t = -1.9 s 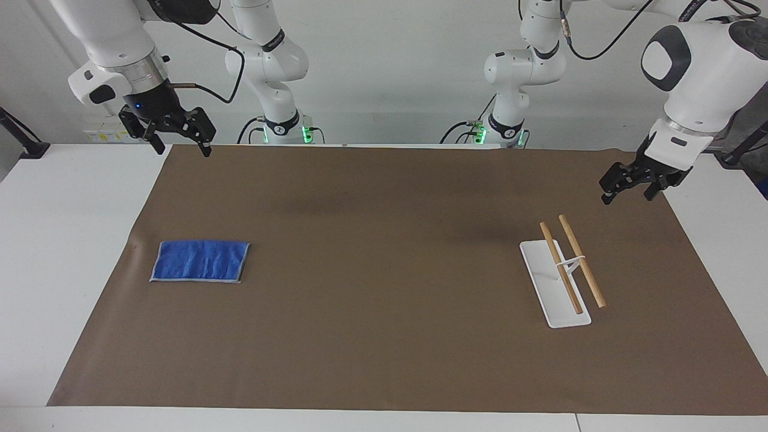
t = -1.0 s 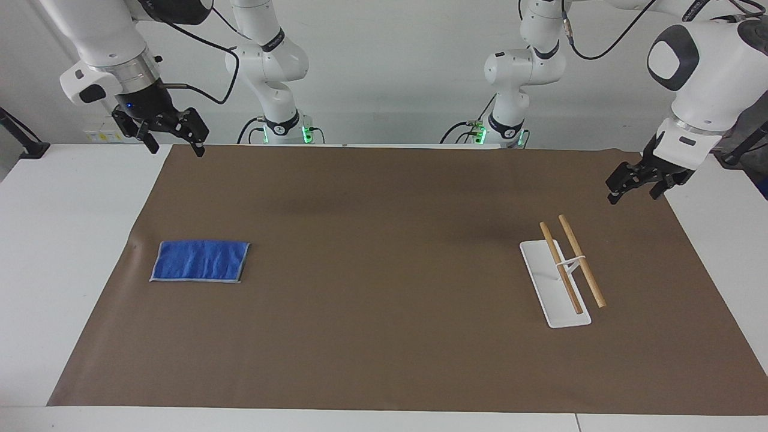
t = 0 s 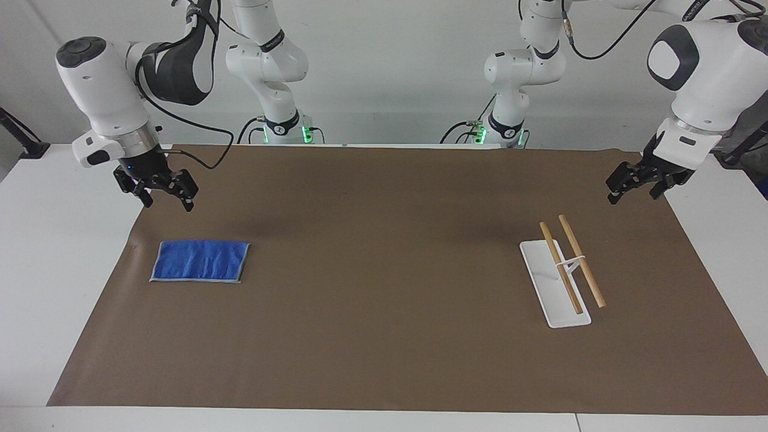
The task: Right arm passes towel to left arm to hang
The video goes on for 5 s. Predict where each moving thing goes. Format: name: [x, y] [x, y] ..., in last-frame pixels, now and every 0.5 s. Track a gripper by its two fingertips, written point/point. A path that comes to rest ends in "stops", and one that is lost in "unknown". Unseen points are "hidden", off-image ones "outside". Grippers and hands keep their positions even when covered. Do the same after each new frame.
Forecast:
blue towel: [200, 260] [200, 260] [200, 260] [200, 260] [200, 260] [199, 262] [208, 266] [223, 268] [275, 257] [329, 239] [371, 229]
robot's left gripper: [615, 201]/[654, 196] [615, 201]/[654, 196] [615, 201]/[654, 196] [615, 201]/[654, 196] [615, 201]/[654, 196] [615, 201]/[654, 196] [615, 201]/[654, 196] [614, 200]/[653, 196] [614, 199]/[654, 194] [607, 209]/[640, 201] [586, 222]/[602, 209]
robot's right gripper: [151, 205]/[189, 209] [151, 235]/[188, 237] [160, 253]/[195, 255] [170, 259]/[203, 260] [173, 260]/[202, 261] [182, 263]/[192, 263] [188, 264]/[192, 264] [211, 256]/[216, 256] [267, 244]/[271, 245] [323, 231]/[326, 232] [366, 221]/[368, 222]

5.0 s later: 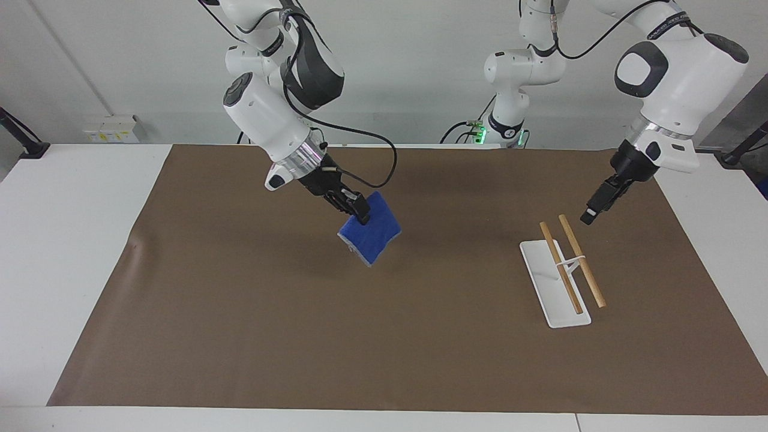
blue towel: [370, 229] [401, 218] [410, 218] [418, 218] [425, 219] stops
robot's left gripper: [587, 222]/[603, 209] [552, 239]/[553, 220] [529, 240]/[522, 219] [508, 239]/[494, 217] [488, 237]/[472, 214] [468, 238]/[454, 216] [466, 238]/[452, 216] [462, 238]/[448, 218] [460, 237]/[449, 220] [466, 236]/[453, 220] [459, 230]/[458, 229]
robot's right gripper: [365, 222]/[367, 222] [396, 212]/[398, 213] [401, 210]/[402, 211] [411, 217]/[412, 219] [419, 216]/[420, 218] stops

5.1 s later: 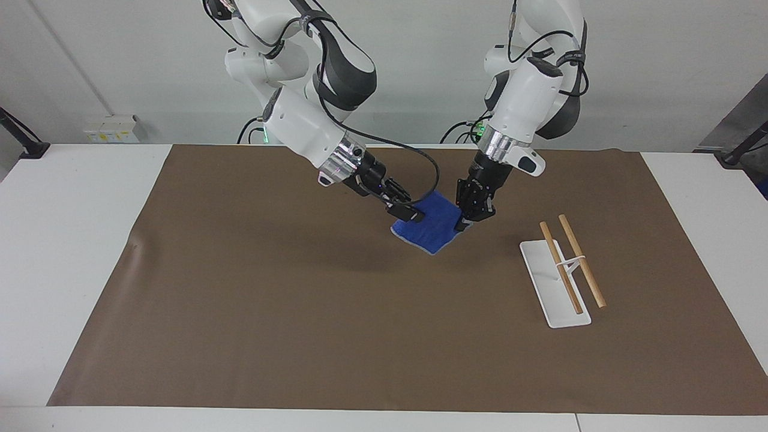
blue towel: [430, 222] [437, 232] [447, 238] [472, 247] [510, 256] [547, 258] [568, 262] [588, 262] [587, 264] [581, 267] [576, 268]
robot's left gripper: [459, 230]/[458, 229] [458, 230]/[458, 229] [465, 232]/[465, 232] [489, 240]/[489, 239] [525, 247]/[525, 247] [567, 249]/[567, 249] [598, 250]/[598, 250] [634, 247]/[634, 246] [626, 252]/[626, 252] [620, 261]/[620, 260] [614, 272]/[614, 272]
robot's right gripper: [421, 217]/[422, 220] [416, 212]/[420, 222] [351, 204]/[370, 220] [269, 203]/[299, 213] [240, 206]/[275, 213] [199, 195]/[237, 199] [168, 175]/[208, 180] [164, 169]/[204, 175] [173, 168]/[214, 173] stops

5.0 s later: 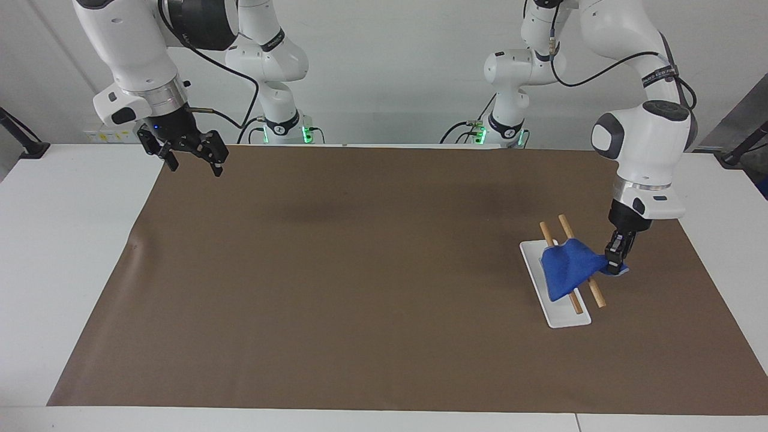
robot's left gripper: [614, 272]/[614, 272] [611, 279]/[611, 279] [618, 284]/[619, 284] [616, 287]/[619, 283] [625, 290]/[634, 278] [634, 277]/[648, 266] [629, 258]/[648, 250] [632, 231]/[652, 223] [634, 207]/[655, 201] [632, 201]/[661, 195] [629, 197]/[668, 190]

